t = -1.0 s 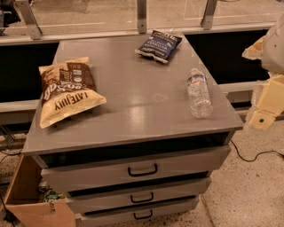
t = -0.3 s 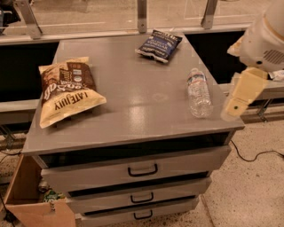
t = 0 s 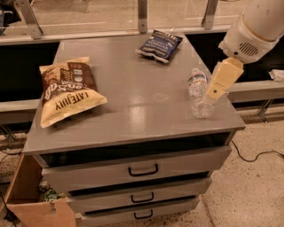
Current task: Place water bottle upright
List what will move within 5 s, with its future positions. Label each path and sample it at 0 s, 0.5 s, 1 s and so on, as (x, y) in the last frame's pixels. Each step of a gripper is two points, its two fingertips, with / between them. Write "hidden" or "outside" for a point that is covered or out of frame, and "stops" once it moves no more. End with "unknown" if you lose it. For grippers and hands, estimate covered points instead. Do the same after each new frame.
clear plastic water bottle: (199, 93) (199, 93) (199, 93) (199, 93) (199, 93) (200, 93) (204, 93) (200, 89) (192, 78) (181, 67) (172, 62)
robot gripper with yellow fingers: (208, 101)/(220, 47) (195, 85)/(220, 48) (192, 78)/(225, 52) (186, 78)/(231, 60) (181, 81)/(231, 67) (181, 85)/(226, 74) (188, 88)/(213, 81) (184, 84)/(207, 76) (175, 74)/(194, 64) (164, 63)/(179, 52) (155, 56)/(167, 44)

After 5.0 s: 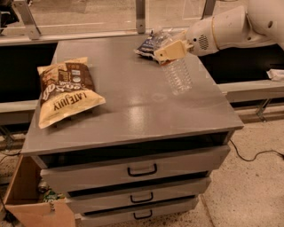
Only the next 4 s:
clear plastic water bottle: (172, 62) (174, 60) (178, 59) (183, 63) (186, 65) (187, 70) (188, 73) stops
robot gripper with yellow fingers: (155, 56)/(167, 44) (160, 55)/(170, 42) (166, 57)/(175, 42) (173, 60)/(183, 45) (177, 63)/(187, 48) (178, 68)/(188, 53) (179, 74)/(189, 59) (192, 92)/(199, 48) (206, 92)/(212, 42)

